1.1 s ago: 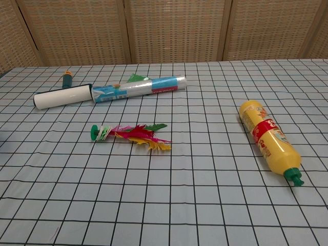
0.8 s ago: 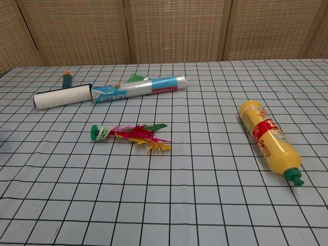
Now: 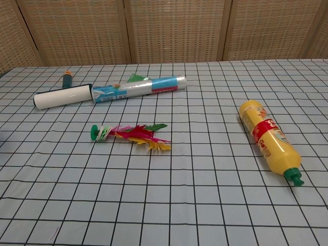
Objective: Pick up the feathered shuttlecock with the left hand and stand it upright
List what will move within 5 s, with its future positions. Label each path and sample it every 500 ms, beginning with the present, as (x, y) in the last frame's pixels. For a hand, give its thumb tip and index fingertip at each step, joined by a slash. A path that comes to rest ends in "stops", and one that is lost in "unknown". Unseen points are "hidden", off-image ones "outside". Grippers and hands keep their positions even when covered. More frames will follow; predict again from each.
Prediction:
colorful feathered shuttlecock: (130, 135) (130, 135) (130, 135) (130, 135) (130, 135) (130, 135) (130, 135) (129, 132) (120, 121) (96, 100) (81, 93)
left robot hand: outside outside (49, 119)/(69, 86) (109, 131)/(120, 109) (140, 137)/(146, 124) (153, 145)/(159, 132) (154, 146)/(159, 137) (147, 139)/(150, 138) (128, 116)/(134, 111) (93, 83)/(99, 71) (74, 71)/(78, 59)

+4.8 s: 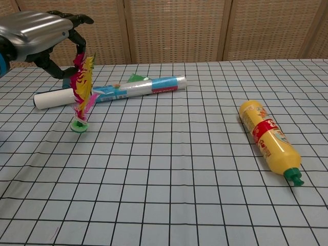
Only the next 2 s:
colorful feathered shuttlecock: (83, 92) (78, 95) (72, 98) (56, 102) (54, 101)
left robot hand: (76, 70)/(80, 58) (71, 73)/(75, 61) (62, 75)/(65, 63) (35, 86)/(64, 47) outside

